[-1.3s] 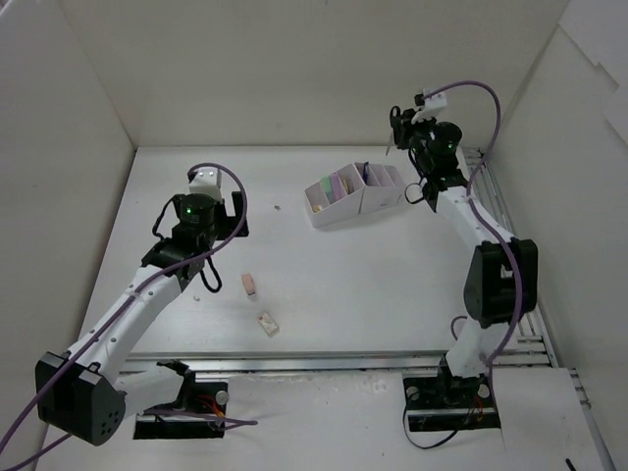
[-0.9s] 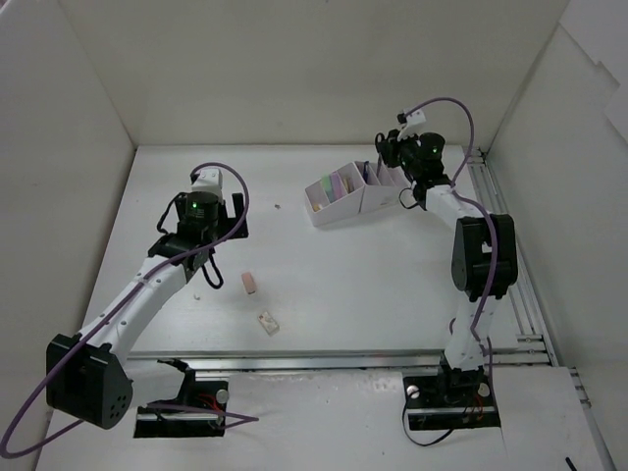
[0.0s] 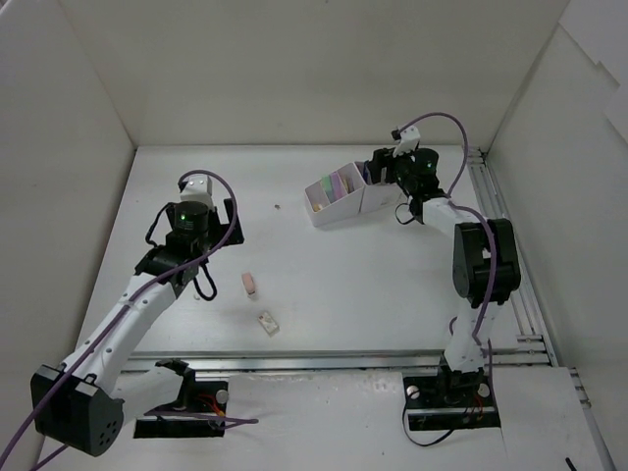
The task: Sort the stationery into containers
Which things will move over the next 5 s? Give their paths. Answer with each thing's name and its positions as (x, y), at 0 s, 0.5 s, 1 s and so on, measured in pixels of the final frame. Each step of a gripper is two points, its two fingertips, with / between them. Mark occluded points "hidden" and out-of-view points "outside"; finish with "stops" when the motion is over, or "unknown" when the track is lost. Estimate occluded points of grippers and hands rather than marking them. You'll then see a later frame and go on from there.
robot's left gripper: (201, 229)/(238, 224) (198, 237)/(235, 231) (196, 266)/(231, 253) (189, 281)/(223, 265) (188, 284)/(222, 267) (187, 284)/(222, 268) (177, 281)/(212, 264) (189, 267)/(224, 254) (206, 252)/(240, 243) (224, 261)/(257, 256) (235, 271)/(259, 267)
robot's right gripper: (370, 163)/(392, 156) (369, 155)/(403, 143) (298, 267)/(321, 238) (271, 339)/(287, 307) (275, 317)/(277, 314) (264, 325)/(278, 300) (268, 307)/(273, 301) (355, 195)/(365, 193) (397, 163)/(405, 162) (389, 173)/(412, 169) (390, 168)/(426, 165)

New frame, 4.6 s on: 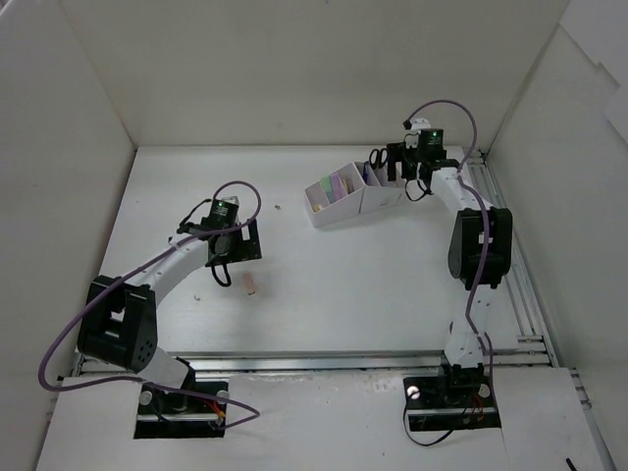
pink mini stapler: (249, 285) (249, 285) (245, 285) (272, 265) (295, 249) (303, 241) (310, 229) (366, 189) (416, 154) hidden (381, 178)
robot's left gripper: (225, 262)/(258, 256) (236, 273)/(259, 270) (242, 282)/(249, 282) (267, 250)/(274, 251) (301, 243)/(304, 247) (304, 237)/(307, 242) (291, 229)/(309, 246) (247, 216)/(279, 228) (211, 223)/(247, 224) (209, 226)/(245, 226) (207, 227)/(243, 226)
robot's right gripper: (387, 173)/(415, 169) (389, 170)/(426, 167) (379, 209)/(416, 206) (342, 254)/(366, 233) (301, 272)/(310, 246) (287, 257)/(289, 249) (289, 255)/(290, 251) (354, 191)/(361, 190) (416, 169)/(423, 168) (397, 184)/(404, 181) (388, 186)/(395, 183)

